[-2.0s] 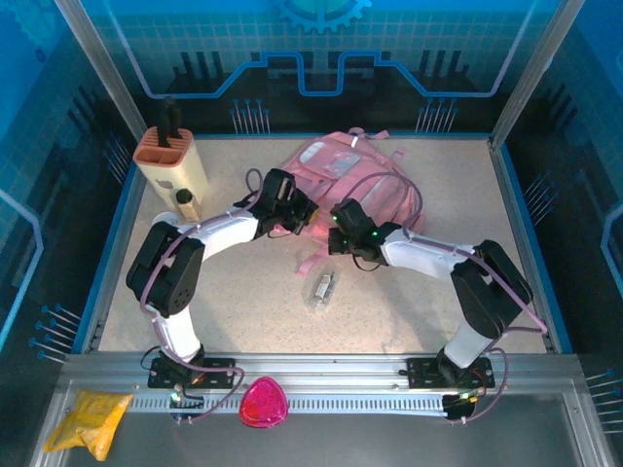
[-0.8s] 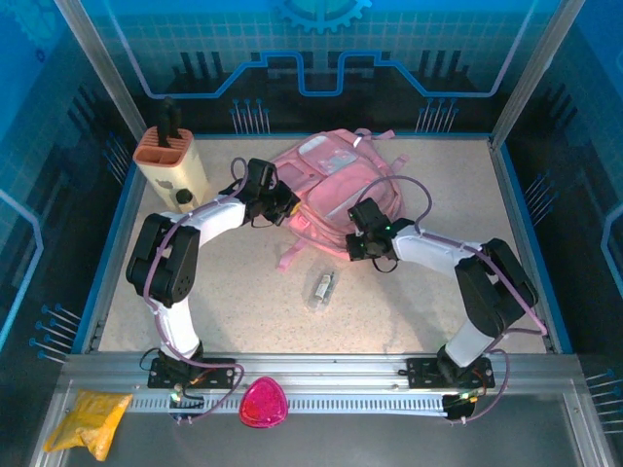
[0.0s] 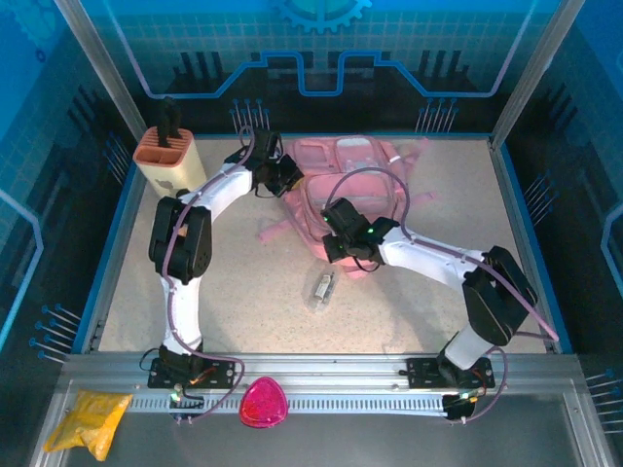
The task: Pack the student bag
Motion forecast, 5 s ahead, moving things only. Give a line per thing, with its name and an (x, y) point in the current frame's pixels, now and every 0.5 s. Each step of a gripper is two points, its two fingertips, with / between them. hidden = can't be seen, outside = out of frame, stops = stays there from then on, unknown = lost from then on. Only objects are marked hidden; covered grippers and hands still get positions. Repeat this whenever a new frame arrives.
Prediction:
pink backpack: (346, 197) (344, 197) (344, 197) (340, 197) (333, 197) (327, 197) (327, 196) (327, 196) (325, 196) (323, 196) (311, 199)
robot's left gripper: (299, 181)/(301, 179) (299, 225)/(309, 213) (315, 230)/(317, 227) (300, 220)/(301, 220) (273, 200)/(275, 197) (289, 234)/(299, 217) (304, 233)/(308, 226) (305, 228)/(305, 228) (305, 228)/(305, 228) (299, 218)/(300, 218) (281, 216)/(281, 216)
robot's right gripper: (335, 243)/(335, 243) (329, 247)/(329, 247) (329, 246)/(329, 246) (346, 248)/(346, 248) (343, 239)/(343, 239) (333, 246)/(333, 246) (332, 245)/(332, 245) (323, 245)/(331, 242) (330, 243)/(330, 243) (351, 233)/(351, 233) (364, 216)/(364, 216)

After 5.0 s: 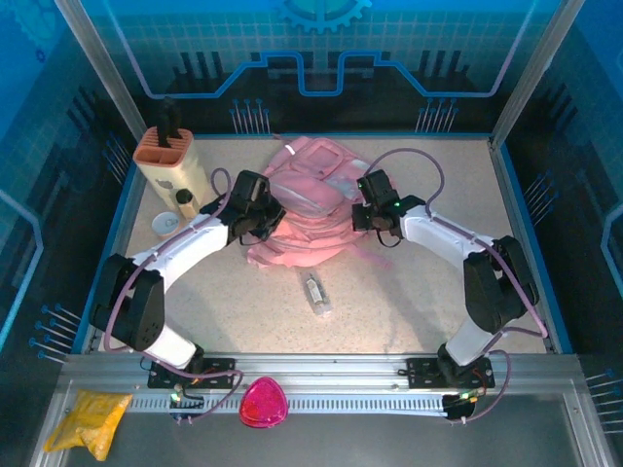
robot's left gripper: (280, 216)/(280, 215) (266, 215)/(269, 211) (272, 229)/(288, 216) (281, 232)/(309, 216) (282, 238)/(315, 224) (287, 245)/(320, 231) (288, 236)/(318, 219) (283, 243)/(309, 226) (279, 241)/(310, 224) (300, 232)/(314, 226) (304, 228)/(304, 228)
robot's right gripper: (364, 216)/(364, 216) (360, 215)/(373, 215) (331, 203)/(344, 207) (324, 208)/(327, 209) (325, 207)/(325, 207) stops

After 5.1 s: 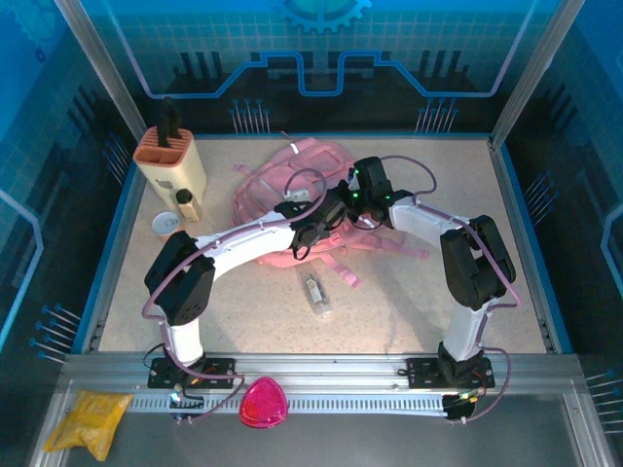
pink backpack: (301, 202) (306, 202) (325, 201) (333, 199) (334, 199) (342, 199) (349, 198) (350, 197) (348, 196) (345, 194) (344, 191)
robot's left gripper: (304, 228)/(304, 228) (287, 227)/(287, 227) (332, 223)/(332, 223) (340, 224)/(340, 224) (336, 226)/(336, 226) (309, 213)/(309, 213) (346, 219)/(346, 220) (347, 221)/(347, 221) (319, 216)/(319, 216) (306, 205)/(309, 206) (276, 233)/(300, 232)
robot's right gripper: (322, 203)/(322, 203) (328, 201)/(328, 201) (359, 180)/(365, 185) (351, 205)/(362, 216) (352, 213)/(352, 213) (375, 198)/(375, 198) (383, 193)/(397, 204) (360, 206)/(369, 214) (368, 208)/(368, 208) (354, 200)/(356, 202) (334, 242)/(356, 244)

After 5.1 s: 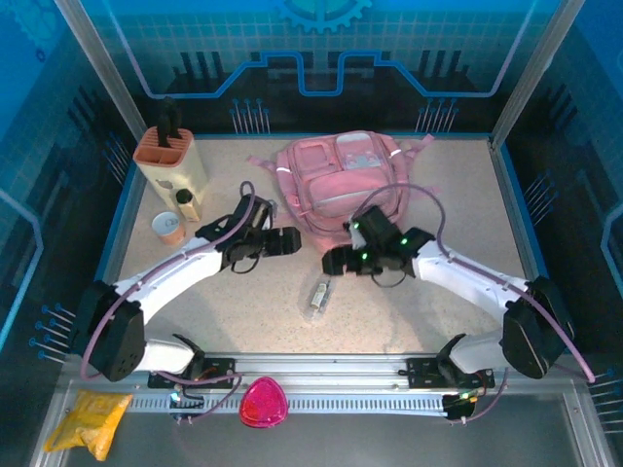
small item in clear plastic packaging: (317, 298) (317, 298) (317, 298) (317, 298) hidden hidden hidden hidden (387, 234) (390, 230) (385, 224)
robot's left gripper: (269, 244)/(296, 241) (253, 265)/(284, 255) (241, 269)/(271, 255) (238, 273)/(268, 257) (240, 273)/(269, 257) (242, 274)/(271, 258) (240, 262)/(271, 247) (272, 209)/(306, 213) (329, 198)/(352, 222) (336, 189)/(352, 206) (341, 190)/(347, 195)
robot's right gripper: (327, 267)/(352, 266) (311, 300)/(341, 295) (287, 285)/(316, 277) (303, 314)/(327, 300) (312, 314)/(334, 300) (315, 313)/(330, 303) (318, 307)/(330, 298) (349, 276)/(363, 271) (385, 253)/(399, 254) (385, 252)/(398, 252) (379, 244)/(391, 245)

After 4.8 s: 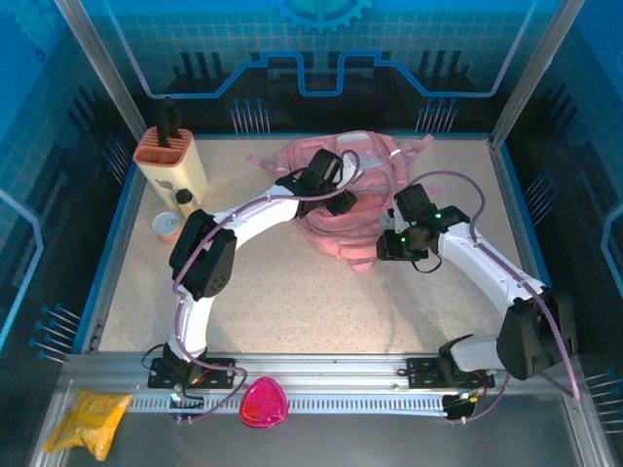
pink backpack: (344, 192) (345, 193) (347, 197) (346, 206) (343, 209) (340, 212) (338, 212) (337, 212) (339, 211) (342, 209) (344, 207)
small item in clear plastic packaging: (387, 230) (383, 215) (387, 205) (380, 209) hidden hidden hidden hidden hidden hidden hidden
robot's left gripper: (338, 188)/(349, 199) (346, 193)/(346, 194) (358, 201)/(359, 201) (360, 206)/(361, 206) (360, 207)/(361, 207) (349, 211)/(349, 211) (325, 228)/(343, 221) (308, 232)/(320, 222) (326, 235)/(328, 232) (328, 236)/(333, 229) (332, 229)/(332, 229)
robot's right gripper: (382, 253)/(395, 254) (375, 234)/(387, 235) (378, 219)/(390, 221) (367, 213)/(387, 219) (371, 211)/(378, 214) (357, 214)/(365, 217) (362, 235)/(379, 236) (342, 264)/(362, 262) (354, 231)/(374, 232) (352, 248)/(374, 248) (344, 257)/(359, 257)

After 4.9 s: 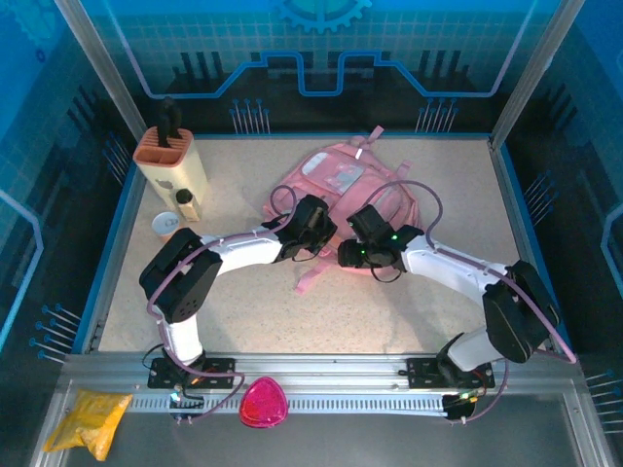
pink backpack: (344, 207) (344, 207) (344, 207) (341, 209) (330, 214) (323, 221) (323, 221) (318, 217) stops
robot's left gripper: (332, 229)/(332, 229) (332, 229)/(332, 228) (330, 228)/(331, 228) (321, 224)/(322, 224) (293, 211)/(293, 211) (275, 233)/(287, 219) (291, 239)/(291, 239) (270, 219)/(270, 219) (266, 246)/(279, 228) (296, 239)/(300, 233) (293, 230)/(294, 230)
robot's right gripper: (345, 256)/(361, 256) (341, 255)/(353, 256) (353, 253)/(353, 253) (381, 242)/(381, 242) (331, 255)/(331, 255) (310, 257)/(310, 257) (315, 259)/(315, 259) (350, 246)/(350, 246) (337, 255)/(337, 255) (340, 254)/(340, 254) (350, 234)/(350, 234)

